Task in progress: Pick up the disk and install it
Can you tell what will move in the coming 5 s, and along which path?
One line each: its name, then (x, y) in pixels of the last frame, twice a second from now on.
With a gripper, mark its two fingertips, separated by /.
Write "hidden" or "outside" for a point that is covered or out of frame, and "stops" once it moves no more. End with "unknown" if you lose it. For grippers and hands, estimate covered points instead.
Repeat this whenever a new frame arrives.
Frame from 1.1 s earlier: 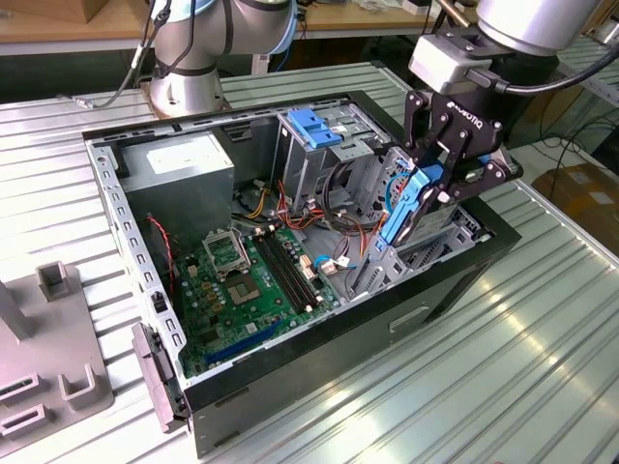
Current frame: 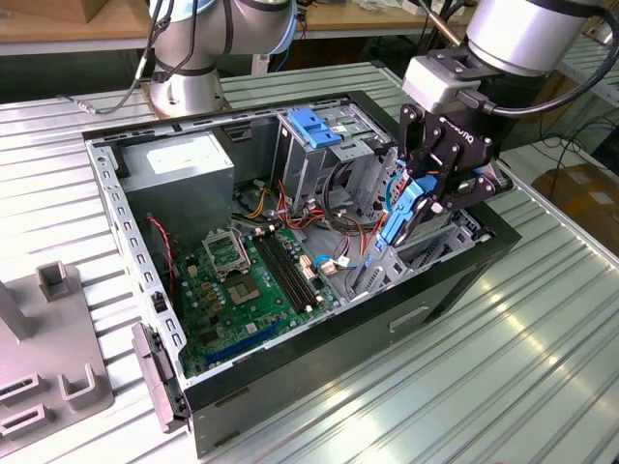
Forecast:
hard disk in blue caddy: (418, 219) (416, 223) (414, 226) (412, 229) (410, 233) (407, 237) (403, 243) (400, 249) stops
gripper: (410, 201)/(425, 217) (407, 206)/(422, 222) (404, 212)/(418, 228) (402, 216)/(416, 232) (402, 216)/(416, 232) (402, 216)/(416, 232) (401, 218)/(415, 234) (400, 216)/(417, 236) (400, 216)/(417, 236) (406, 224)/(410, 229) (408, 226)/(408, 226)

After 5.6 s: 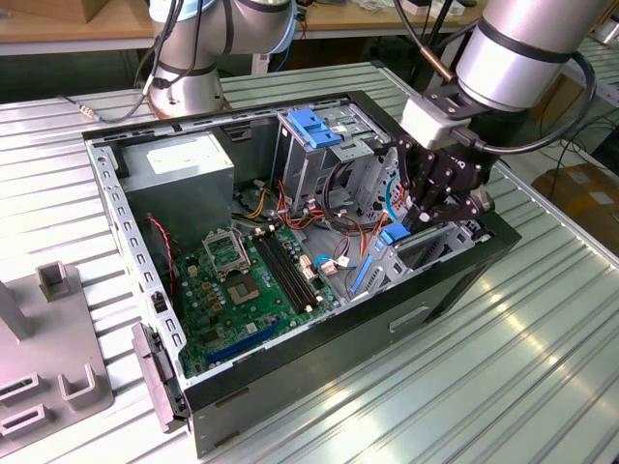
gripper: (414, 223)/(414, 224) (416, 223)/(416, 223) (422, 217)/(422, 217) (428, 212)/(428, 212) (432, 210)/(432, 210) (436, 208)/(436, 208) (439, 207)/(439, 207) (443, 205)/(443, 205) (445, 204)/(445, 204) stops

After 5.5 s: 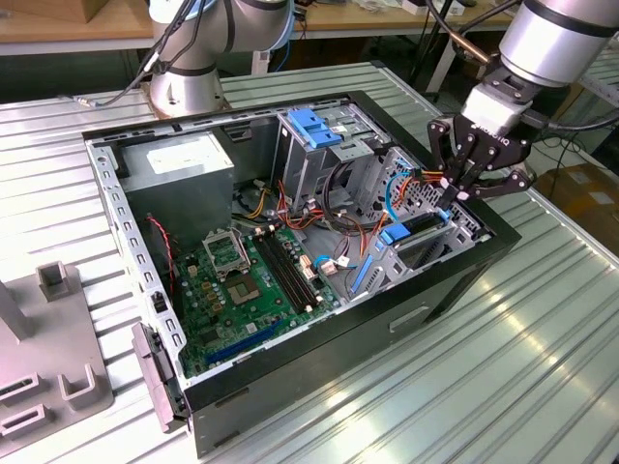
gripper: (448, 202)/(448, 203) (449, 200)/(449, 200) (448, 197)/(449, 197) (450, 194)/(451, 194) (452, 191)/(453, 191) (453, 190)/(453, 191) (453, 190)/(453, 190) (454, 188)/(455, 188) (456, 185)/(456, 186) stops

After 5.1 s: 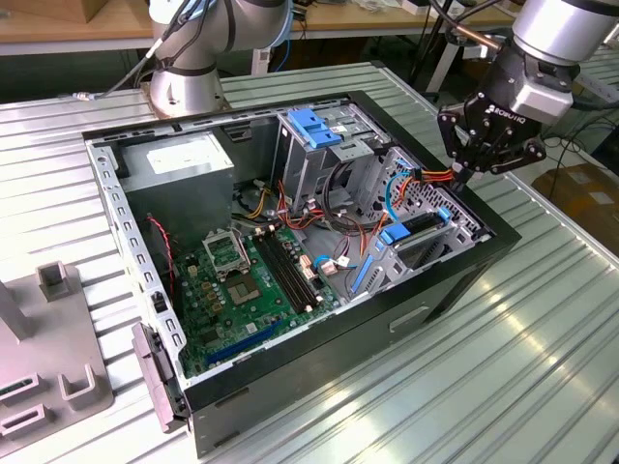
gripper: (457, 183)/(458, 183) (459, 182)/(459, 182) (460, 181)/(460, 181) (461, 181)/(461, 181) (461, 180)/(462, 180) (462, 178)/(462, 178) (462, 176)/(463, 176) (463, 174)/(463, 174) (458, 172)/(468, 174) (457, 172)/(468, 174) (446, 166)/(465, 169)

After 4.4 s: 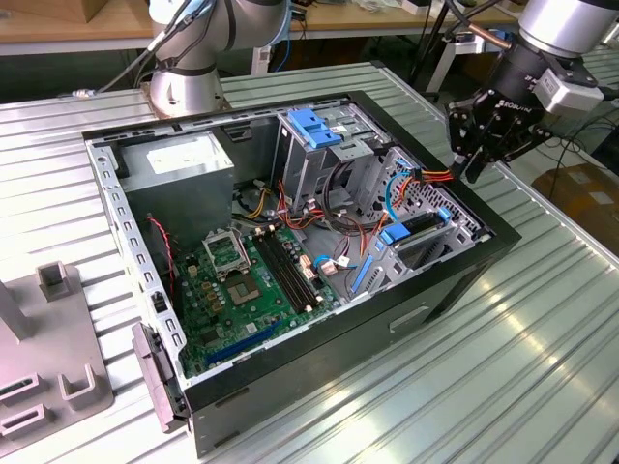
gripper: (458, 172)/(468, 174) (449, 168)/(467, 170) (445, 166)/(464, 169) (445, 168)/(463, 170) (445, 168)/(463, 170) (445, 168)/(463, 171) (445, 169)/(463, 171) (451, 170)/(456, 170) stops

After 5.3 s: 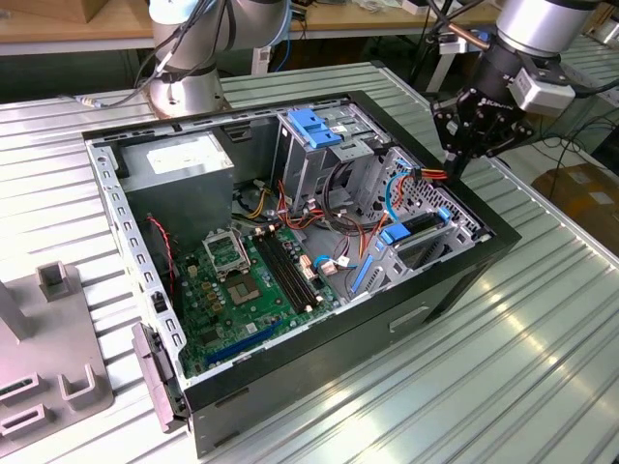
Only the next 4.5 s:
gripper: (450, 169)/(454, 170) (448, 170)/(453, 171) (447, 171)/(452, 172) (445, 172)/(450, 172) (441, 173)/(446, 174) (439, 174)/(444, 175) stops

